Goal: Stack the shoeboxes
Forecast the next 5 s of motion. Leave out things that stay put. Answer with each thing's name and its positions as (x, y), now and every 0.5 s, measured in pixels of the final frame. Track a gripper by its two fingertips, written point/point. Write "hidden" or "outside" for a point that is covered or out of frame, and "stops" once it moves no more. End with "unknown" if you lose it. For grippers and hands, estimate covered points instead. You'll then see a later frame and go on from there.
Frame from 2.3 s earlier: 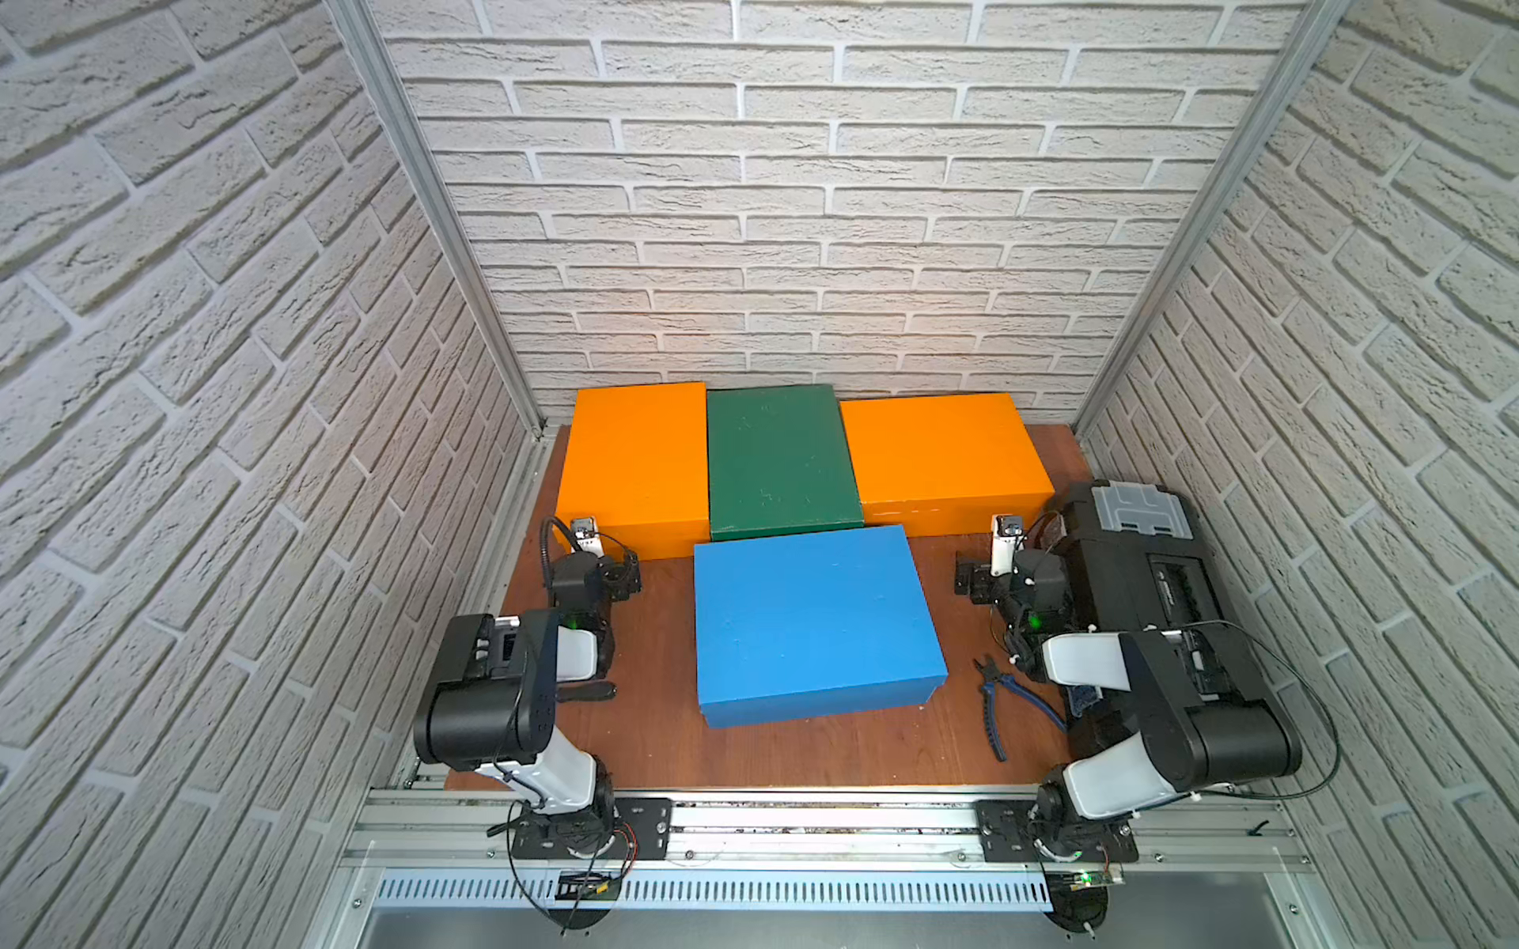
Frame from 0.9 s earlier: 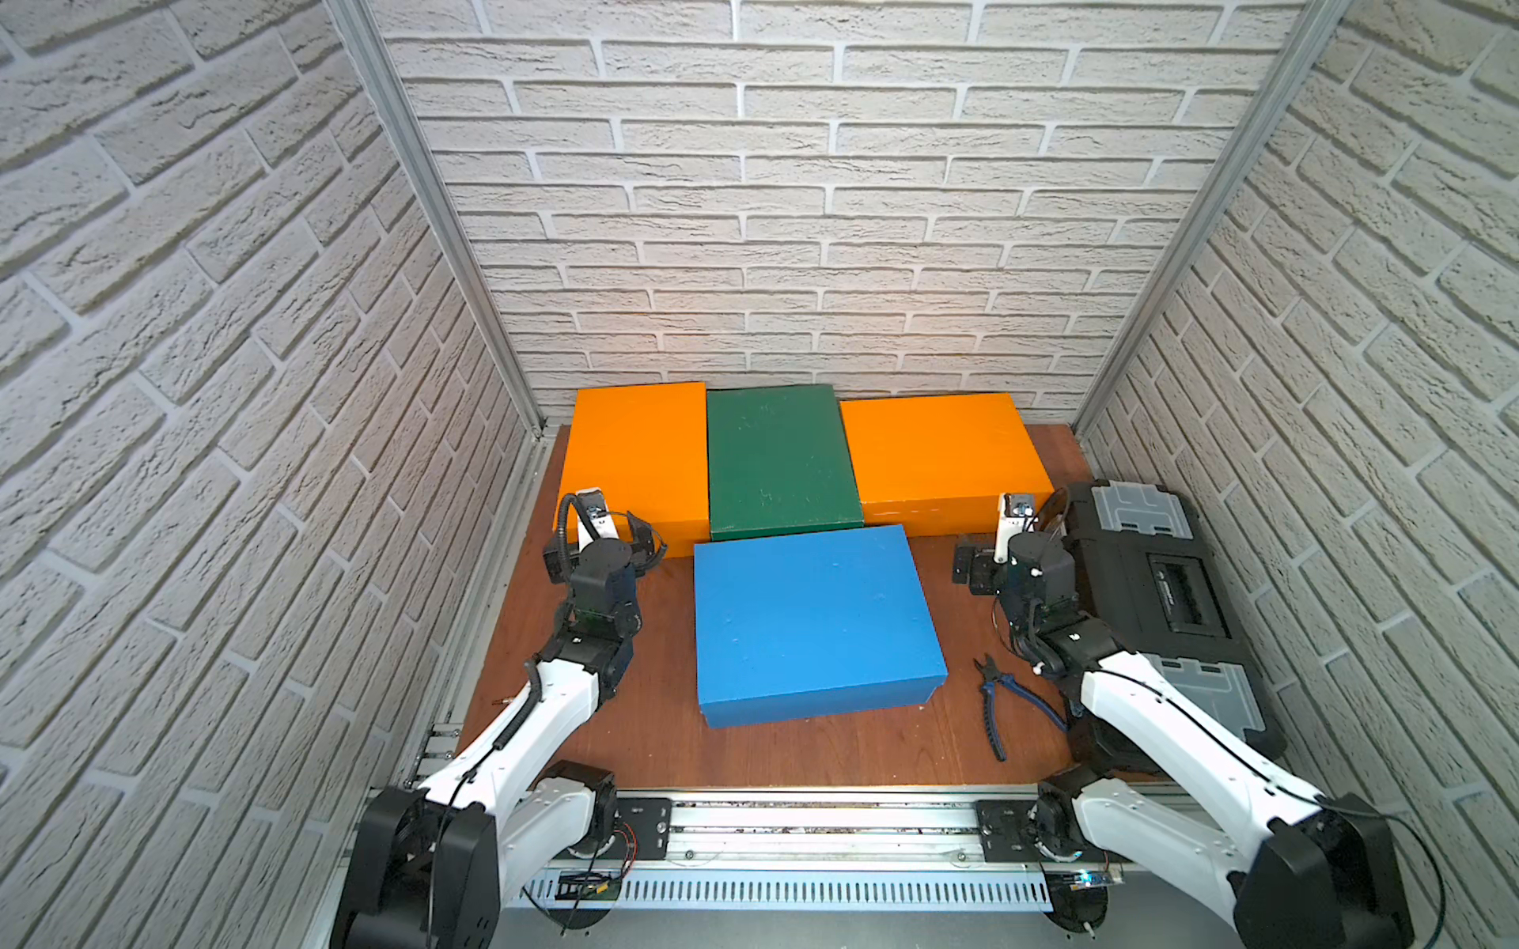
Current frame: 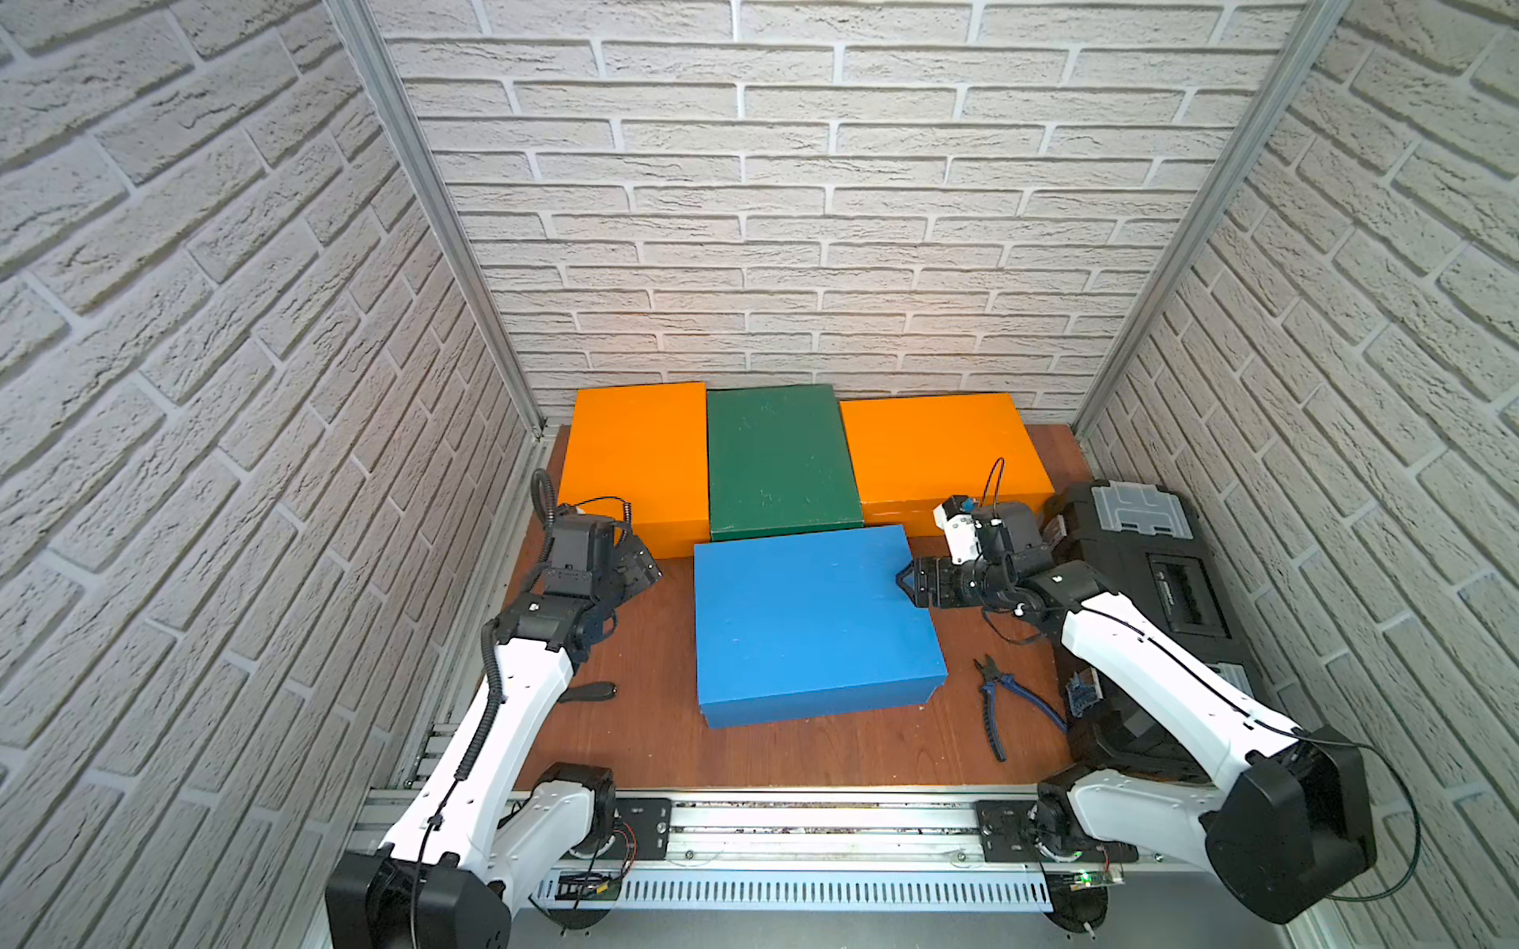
blue shoebox: (816, 624) (816, 624) (814, 624) (807, 624) (805, 624) (806, 622) (811, 630) (814, 613) (806, 560) (797, 505) (787, 454)
robot's left gripper: (602, 581)/(645, 552) (667, 599)/(708, 568) (698, 608)/(732, 580) (694, 604)/(726, 577) (689, 602)/(721, 576) (694, 598)/(723, 573) (692, 614)/(726, 591) (688, 600)/(722, 579) (673, 540)/(708, 519) (661, 492)/(694, 469) (670, 422)/(693, 397)
robot's right gripper: (899, 579)/(942, 578) (889, 586)/(926, 589) (884, 591)/(912, 596) (882, 589)/(907, 594) (876, 589)/(906, 592) (874, 584)/(894, 587) (882, 595)/(903, 597) (886, 571)/(908, 573) (888, 519)/(911, 520) (875, 471)/(898, 472) (863, 422)/(883, 428)

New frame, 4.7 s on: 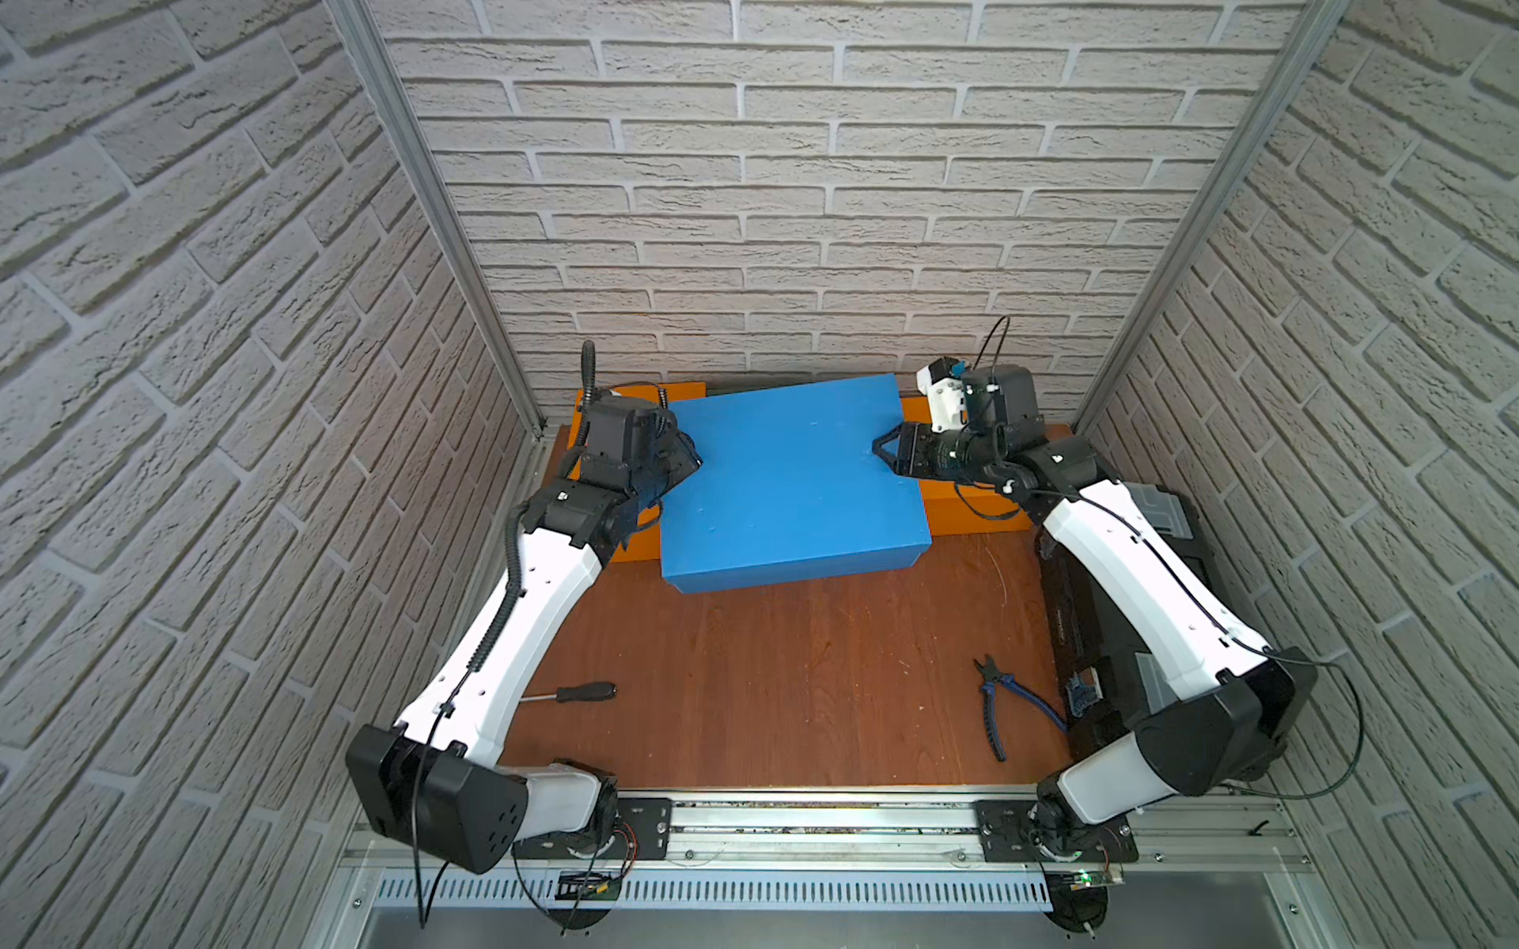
blue shoebox: (793, 484) (783, 434) (783, 432) (779, 436) (774, 443) (774, 444) (768, 447) (749, 454) stops
robot's left gripper: (665, 466)/(695, 442) (677, 394)/(697, 369) (683, 387)/(699, 362) (677, 401)/(704, 360) (645, 426)/(681, 385) (658, 506)/(697, 480) (675, 526)/(708, 495) (666, 501)/(693, 464) (652, 497)/(681, 456) (660, 495)/(689, 457) (676, 487)/(704, 451)
robot's right gripper: (873, 448)/(895, 451) (861, 407)/(879, 414) (860, 398)/(874, 407) (848, 387)/(872, 404) (865, 386)/(885, 399) (870, 400)/(886, 410) (858, 414)/(874, 422) (834, 462)/(852, 466) (848, 365)/(875, 372) (822, 386)/(840, 389) (828, 414)/(841, 418)

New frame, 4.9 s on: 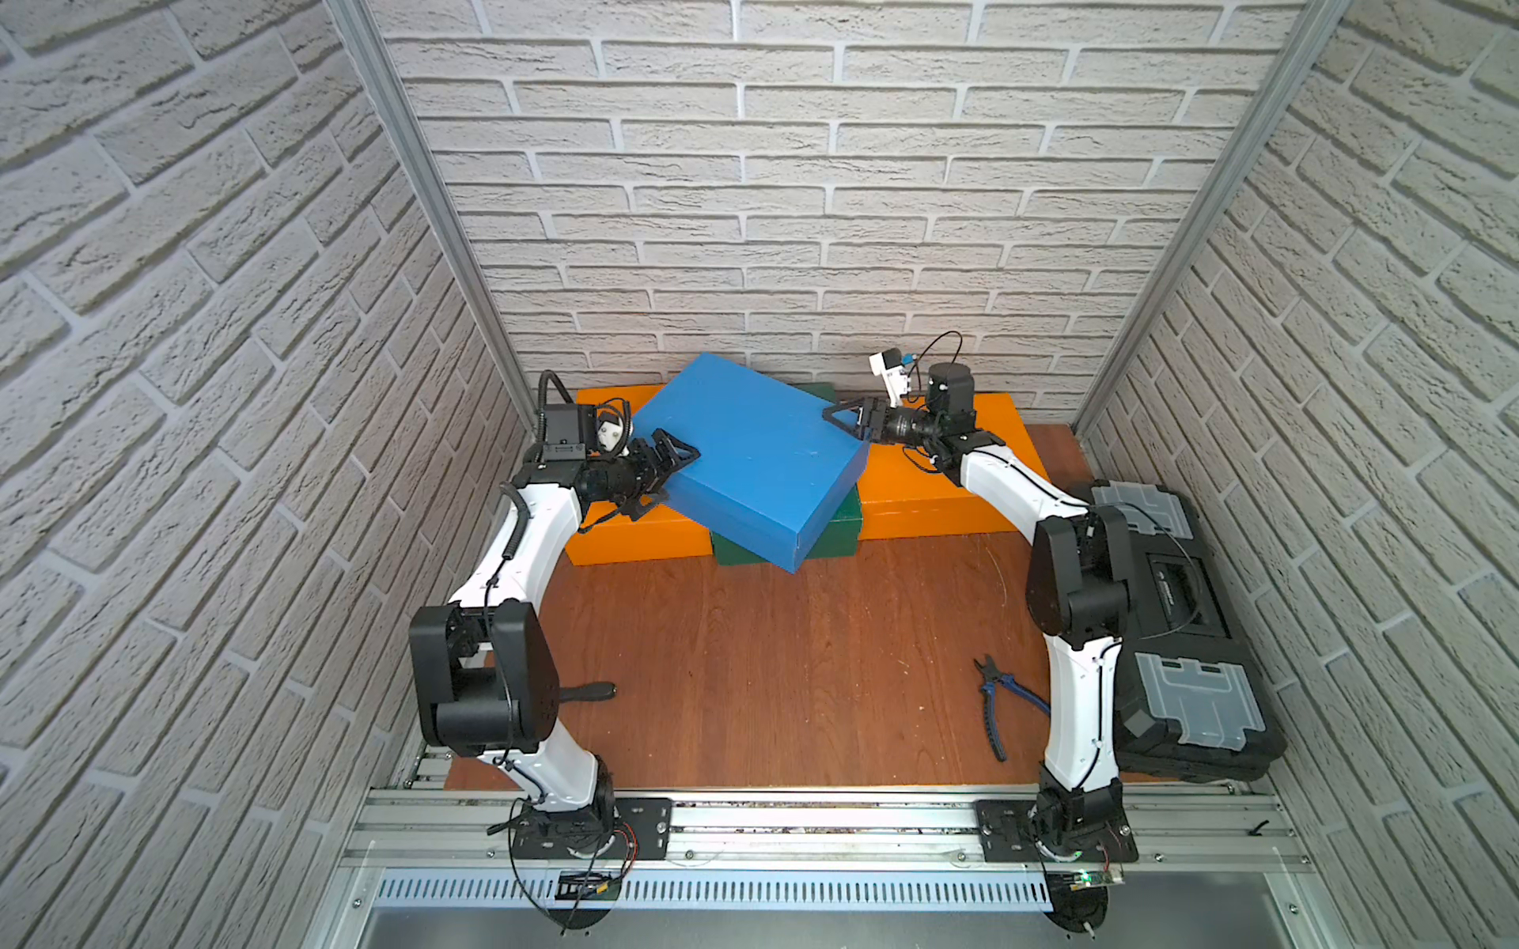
blue shoebox: (752, 458) (767, 439) (769, 439) (775, 441) stops
robot's left gripper: (668, 491)/(697, 454) (703, 472)/(730, 440) (711, 469)/(736, 439) (712, 473)/(736, 443) (709, 450)/(731, 421) (700, 444)/(721, 414) (700, 444)/(721, 414) (702, 444)/(722, 414) (644, 471)/(673, 441) (633, 504)/(674, 485) (593, 517)/(641, 503)
robot's right gripper: (825, 412)/(839, 416) (837, 415)/(851, 420) (843, 415)/(857, 422) (846, 419)/(861, 424) (845, 431)/(861, 437) (836, 438)/(851, 443) (839, 437)/(855, 444) (853, 430)/(869, 440) (898, 445)/(913, 451) (913, 485)/(924, 489) (914, 488)/(926, 492)

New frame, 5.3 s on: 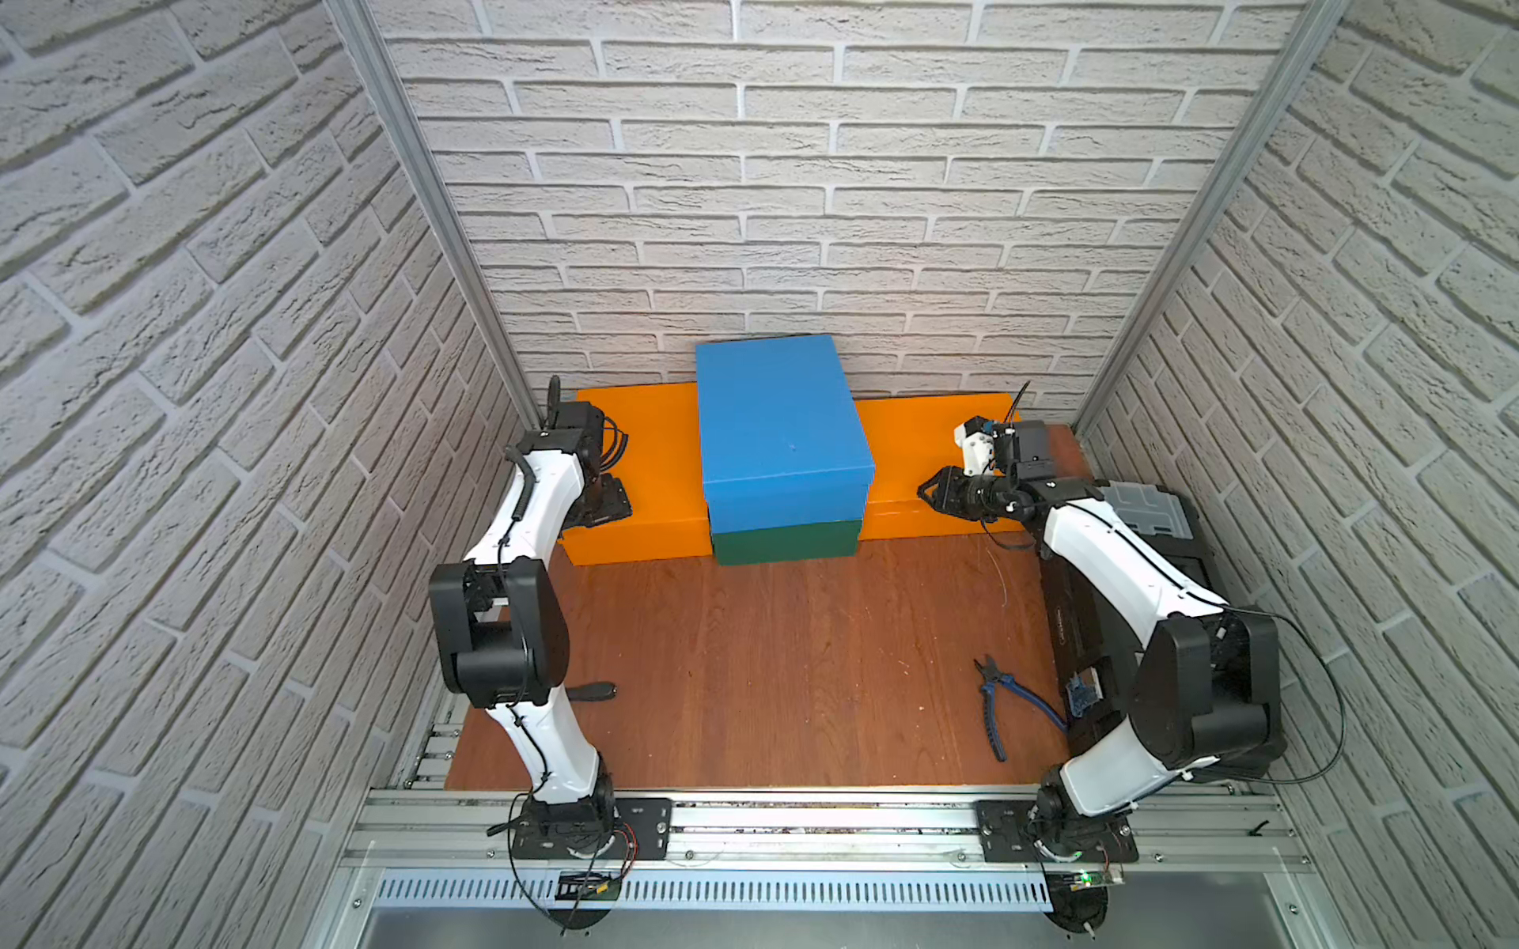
blue shoebox: (783, 437) (782, 437) (773, 435) (757, 432) (753, 432) (740, 431) (759, 427) stops
green shoebox: (783, 475) (783, 475) (783, 475) (783, 475) (777, 475) (752, 479) stops
orange shoebox: (636, 472) (636, 472) (636, 472) (636, 472) (630, 473) (605, 477) stops
robot's left gripper: (564, 532)/(613, 515) (587, 499)/(642, 487) (584, 503)/(639, 490) (577, 501)/(634, 485) (608, 467)/(660, 442) (626, 456)/(675, 428) (675, 457)/(723, 434) (671, 433)/(722, 409) (722, 407)/(778, 392) (826, 449)/(886, 461) (863, 477)/(919, 488)
robot's right gripper: (919, 491)/(931, 495) (875, 477)/(881, 478) (850, 497)/(852, 497) (853, 502)/(855, 502) (852, 519)/(854, 519) (825, 530)/(827, 530) (886, 458)/(888, 458) (890, 484)/(890, 484) (900, 546)/(902, 546) (962, 422)/(995, 430) (1017, 431)/(1055, 438)

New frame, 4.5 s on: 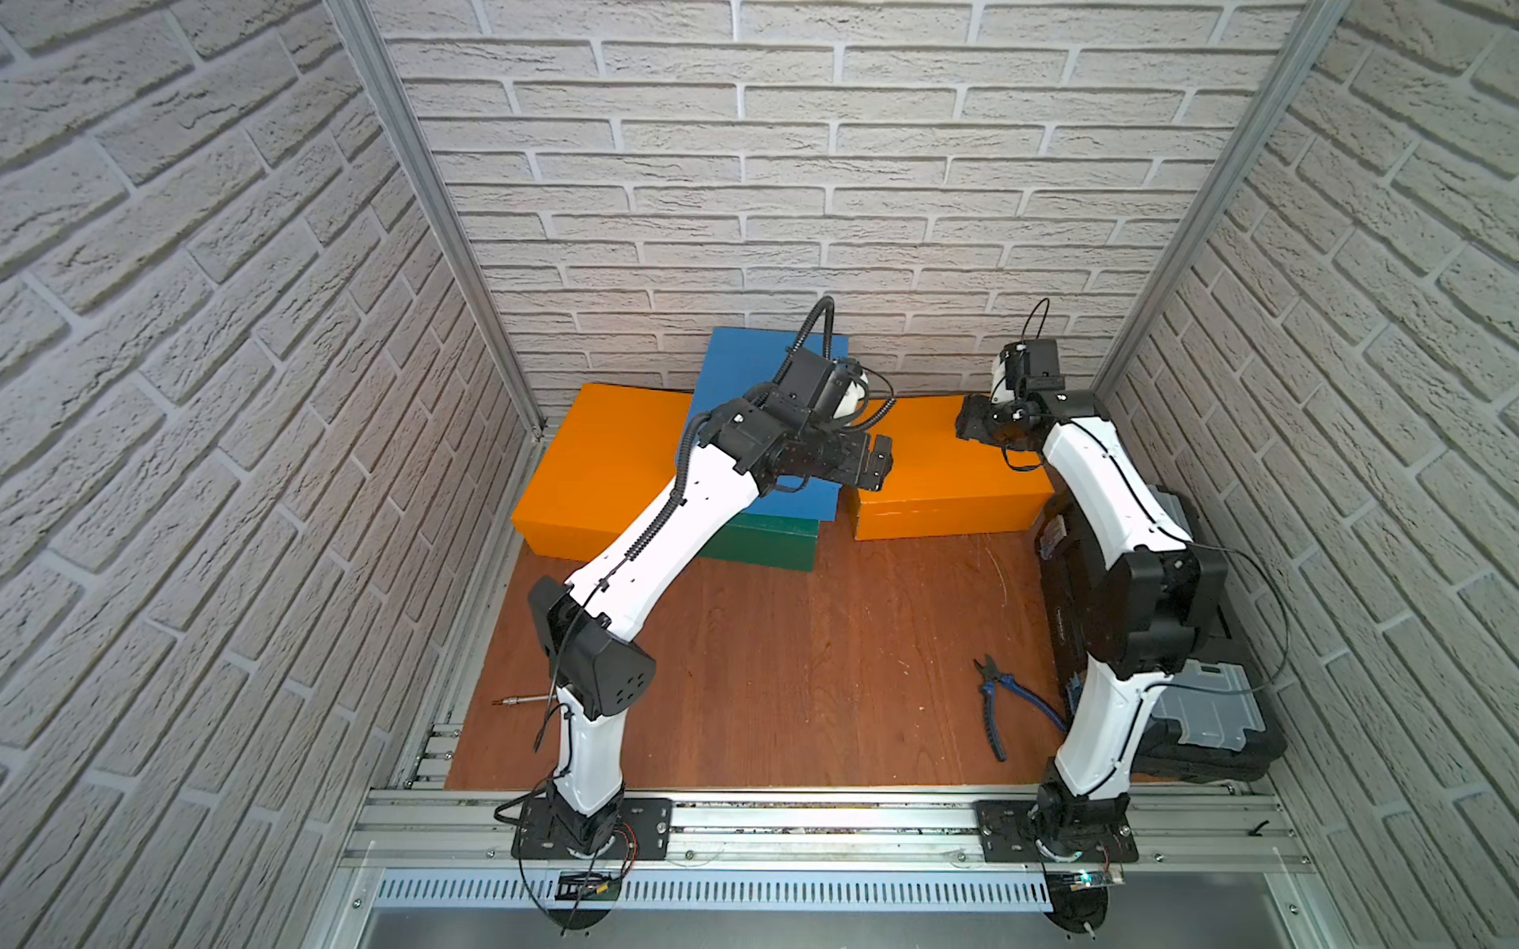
orange shoebox: (945, 465) (945, 465) (945, 465) (945, 465) (938, 471) (925, 483) (914, 493) (914, 493) (914, 493) (919, 529) (923, 550)
robot's left gripper: (826, 450)/(886, 461) (863, 477)/(919, 488) (872, 480)/(927, 490) (860, 478)/(914, 485) (856, 472)/(912, 478) (828, 456)/(887, 461) (801, 441)/(859, 440) (806, 460)/(863, 460) (802, 456)/(860, 460) (804, 472)/(862, 477) (811, 527)/(871, 540)
robot's right gripper: (962, 422)/(995, 430) (1017, 431)/(1055, 438) (1044, 448)/(1082, 452) (978, 458)/(1011, 458) (906, 470)/(936, 470) (869, 478)/(895, 480) (871, 481)/(898, 485) (925, 415)/(926, 415) (929, 412)/(929, 412) (944, 443)/(944, 443) (955, 480)/(956, 480)

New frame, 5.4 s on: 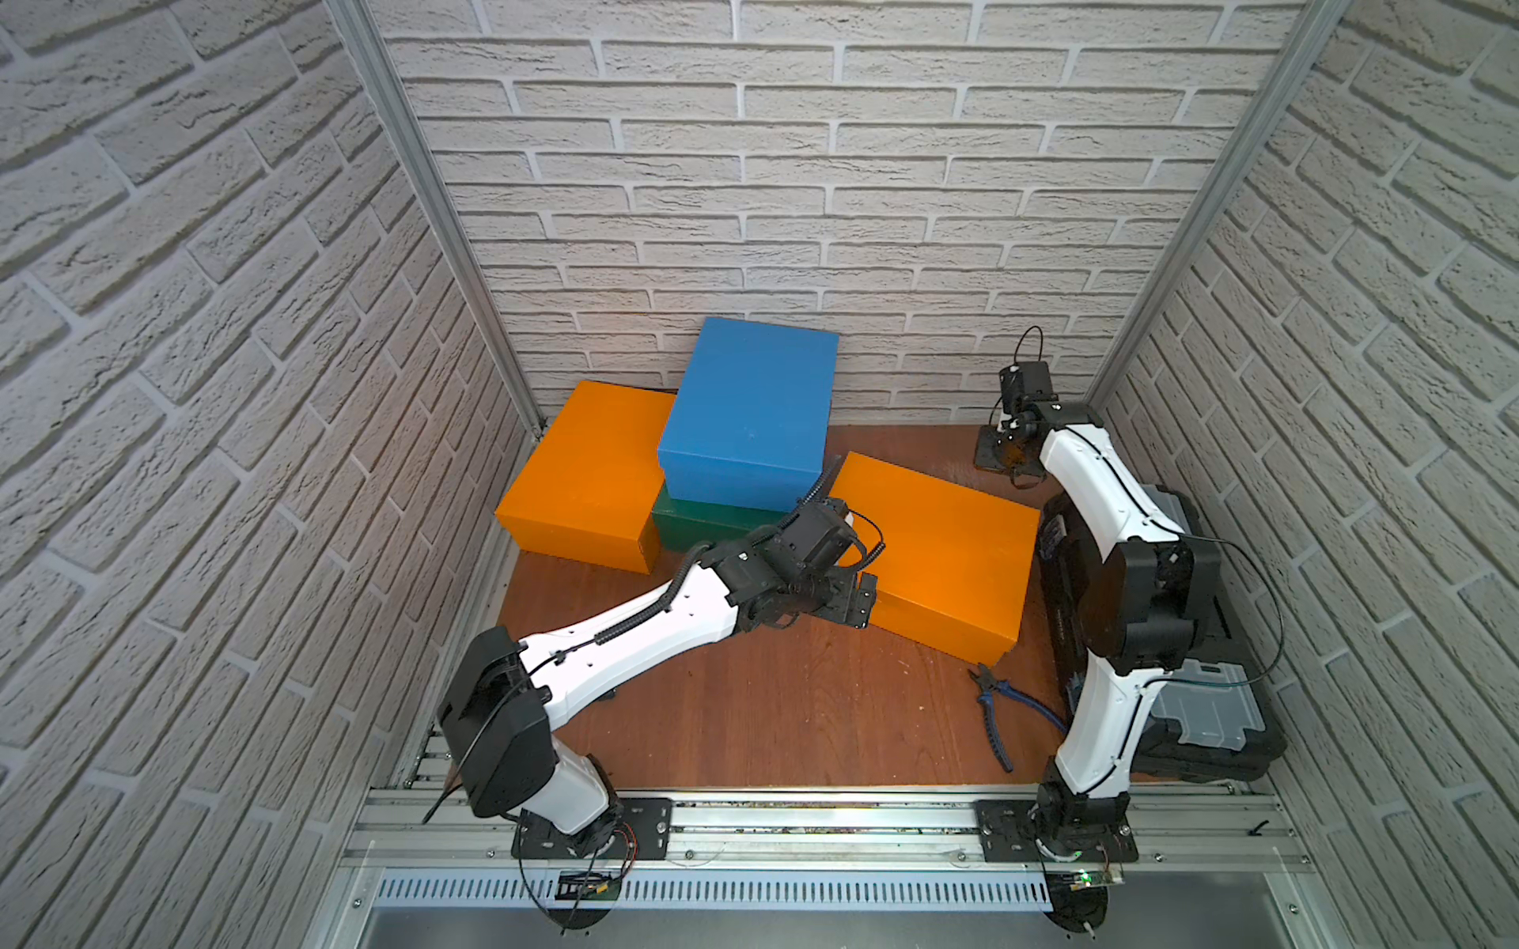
orange shoebox: (926, 555) (926, 555) (926, 555) (932, 544) (944, 520) (942, 510) (925, 521) stops
robot's left gripper: (813, 582)/(872, 596) (863, 571)/(919, 586) (853, 571)/(910, 584) (856, 590)/(910, 602) (875, 546)/(926, 551) (850, 518)/(900, 517) (831, 500)/(880, 497) (835, 491)/(884, 490) (833, 513)/(883, 511) (839, 514)/(888, 509) (852, 497)/(902, 488)
robot's right gripper: (995, 462)/(997, 462) (989, 475)/(992, 475) (992, 470)/(995, 470) (991, 467)/(994, 468) (1010, 460)/(1013, 461) (1010, 466)/(1012, 466) (1007, 512)/(1010, 513) (1003, 530)/(1011, 534) (975, 531)/(999, 550) (957, 527)/(974, 542) (973, 513)/(986, 524)

